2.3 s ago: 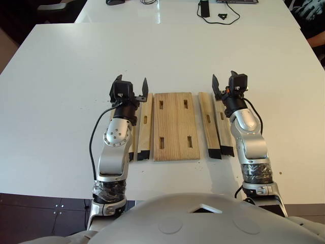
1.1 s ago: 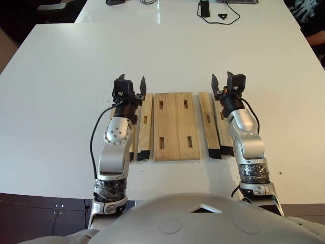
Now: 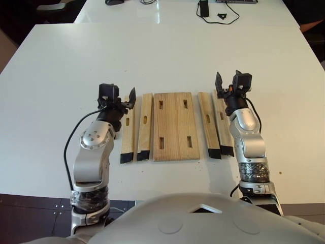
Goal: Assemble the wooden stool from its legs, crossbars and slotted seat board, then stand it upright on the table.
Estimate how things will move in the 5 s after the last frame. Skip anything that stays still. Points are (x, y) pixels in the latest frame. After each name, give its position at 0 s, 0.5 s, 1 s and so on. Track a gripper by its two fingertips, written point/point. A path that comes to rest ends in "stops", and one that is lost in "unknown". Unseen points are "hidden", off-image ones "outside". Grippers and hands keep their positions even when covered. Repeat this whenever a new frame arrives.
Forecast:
short wooden crossbar: (113, 121) (113, 121) (111, 121) (113, 91) (174, 41) (219, 77) (213, 87) (230, 85) (234, 99) (232, 109) (230, 114)
left gripper: (112, 85)/(135, 87) (99, 116)/(122, 117) (100, 124)/(115, 125) (106, 95)/(117, 97) (159, 53)/(170, 63) (198, 83)/(204, 99) (196, 90)/(201, 105) (163, 90)/(171, 104) (153, 90)/(162, 103) (154, 90)/(164, 103) (157, 92)/(166, 105)
right gripper: (218, 72)/(236, 70) (225, 76)/(244, 76) (227, 78)/(246, 78) (224, 63)/(243, 60) (225, 64)/(228, 46) (217, 90)/(204, 62) (206, 94)/(202, 78) (222, 89)/(222, 78) (226, 103)/(227, 94) (225, 113)/(224, 104) (223, 120)/(222, 110)

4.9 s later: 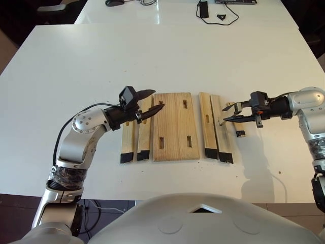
wooden leg with taped end: (221, 128) (221, 128) (221, 127) (222, 134) (223, 145) (223, 139) (222, 124) (222, 120) (222, 116) (217, 105) (207, 80)
short wooden crossbar: (230, 114) (229, 113) (229, 112) (232, 120) (235, 132) (234, 125) (231, 109) (231, 104) (230, 100) (228, 90) (239, 60)
left gripper: (156, 91)/(165, 104) (160, 95)/(169, 108) (162, 97)/(171, 111) (157, 100)/(167, 113) (150, 106)/(161, 117) (149, 108)/(160, 118) (150, 109)/(161, 120) (150, 108)/(161, 118) (149, 106)/(161, 116) (151, 101)/(162, 111) (161, 85)/(174, 97)
right gripper: (223, 119)/(222, 110) (222, 120)/(220, 111) (221, 121)/(220, 110) (225, 133)/(226, 119) (231, 163)/(232, 148) (229, 179)/(228, 162) (226, 163)/(226, 147) (223, 147)/(229, 134) (221, 132)/(231, 121) (219, 121)/(231, 112) (216, 103)/(228, 95)

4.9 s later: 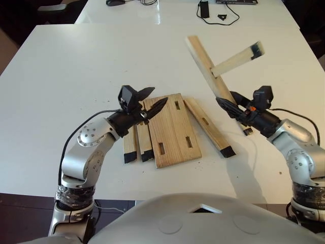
slotted wooden seat board: (172, 130) (172, 130) (172, 130) (172, 130) (172, 130) (172, 129) (171, 129) (170, 128) (175, 124) (181, 112) (182, 106)
wooden leg with taped end: (212, 77) (186, 88) (183, 100) (166, 105) (149, 111) (139, 126) (134, 131) (134, 132) (145, 131) (155, 112) (158, 104)
short wooden crossbar: (238, 59) (243, 64) (238, 79) (216, 87) (194, 96) (178, 116) (169, 124) (170, 128) (180, 131) (186, 113) (188, 106)
left gripper: (155, 87)/(168, 97) (187, 74)/(197, 97) (191, 88)/(196, 104) (175, 94)/(179, 111) (158, 101)/(162, 117) (147, 117)/(152, 134) (141, 123)/(146, 139) (143, 125)/(147, 142) (155, 124)/(157, 141) (159, 107)/(161, 125) (140, 109)/(147, 126)
right gripper: (216, 98)/(230, 91) (215, 125)/(219, 107) (212, 133)/(214, 113) (217, 127)/(220, 111) (223, 122)/(225, 108) (223, 125)/(226, 113) (220, 129)/(224, 117) (218, 130)/(222, 119) (216, 129)/(220, 118) (214, 125)/(218, 114) (216, 124)/(221, 114)

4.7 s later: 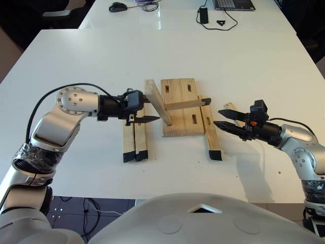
wooden leg with taped end: (128, 129) (128, 129) (126, 127) (122, 124) (119, 80) (157, 23) (220, 44) (225, 65) (228, 65) (259, 27) (254, 50)
left gripper: (158, 99)/(160, 117) (128, 116)/(138, 132) (117, 123)/(128, 136) (111, 128)/(122, 137) (105, 93)/(119, 102) (128, 45)/(147, 64) (172, 65)/(186, 94) (176, 83)/(187, 110) (181, 79)/(189, 106) (185, 67)/(195, 101) (160, 78)/(169, 104)
right gripper: (213, 122)/(218, 111) (218, 125)/(223, 115) (217, 126)/(223, 117) (216, 127)/(222, 117) (231, 102)/(239, 94) (248, 60)/(256, 48) (237, 64)/(235, 32) (231, 78)/(222, 41) (230, 76)/(224, 45) (281, 19)/(276, 9) (264, 46)/(263, 36)

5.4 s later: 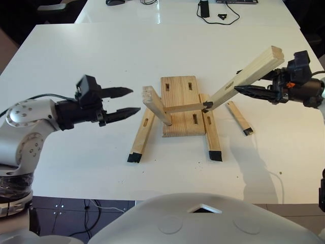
slotted wooden seat board: (182, 106) (181, 106) (179, 107) (178, 107) (178, 108) (178, 109) (177, 110) (176, 109) stops
wooden leg with taped end: (241, 81) (226, 97) (226, 99) (225, 102) (223, 101) (220, 100) (217, 100) (215, 99) (215, 99) stops
wooden leg with taped end: (157, 106) (154, 106) (151, 105) (149, 105) (151, 109) (153, 112) (153, 114) (151, 114) stops
short wooden crossbar: (188, 107) (186, 107) (183, 107) (181, 108) (183, 109) (186, 111) (185, 111) (183, 111) stops
left gripper: (134, 91)/(141, 108) (133, 111)/(139, 127) (137, 110)/(142, 127) (141, 110)/(146, 127) (147, 110)/(152, 129) (153, 111)/(159, 130) (167, 102)/(172, 119) (187, 88)/(190, 100) (199, 94)/(201, 105) (201, 92)/(203, 104) (194, 87)/(197, 98)
right gripper: (234, 87)/(237, 72) (220, 103)/(222, 88) (220, 107)/(221, 92) (219, 111)/(219, 95) (217, 111)/(215, 95) (215, 110)/(211, 95) (213, 110)/(208, 95) (211, 109)/(206, 95) (210, 109)/(205, 95) stops

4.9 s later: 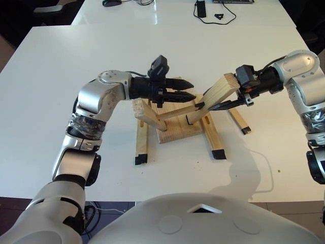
wooden leg with taped end: (142, 130) (143, 129) (144, 129) (144, 129) (145, 129) (145, 129) (145, 129) (145, 129) (143, 129) (139, 126) (133, 121)
wooden leg with taped end: (210, 127) (210, 127) (210, 127) (210, 127) (210, 127) (210, 127) (210, 127) (210, 127) (210, 127) (216, 123) (224, 117)
wooden leg with taped end: (149, 114) (150, 115) (151, 114) (153, 112) (154, 110) (156, 108) (157, 106) (155, 107) (153, 111) stops
short wooden crossbar: (181, 111) (182, 112) (182, 111) (183, 110) (184, 109) (185, 108) (186, 107) (184, 107) (183, 110) stops
left gripper: (194, 86)/(196, 97) (197, 92)/(199, 103) (191, 96)/(194, 108) (181, 100)/(184, 113) (171, 103)/(174, 118) (168, 103)/(172, 118) (170, 102)/(173, 117) (162, 109)/(166, 123) (150, 121)/(153, 134) (143, 121)/(146, 133) (136, 117)/(140, 128)
right gripper: (208, 109)/(203, 94) (209, 109)/(204, 94) (210, 109)/(205, 94) (210, 108)/(205, 93) (211, 107)/(206, 92) (211, 107)/(207, 92) (211, 106)/(207, 92) (210, 109)/(206, 94) (207, 118)/(205, 100) (209, 120)/(209, 104) (218, 119)/(218, 103)

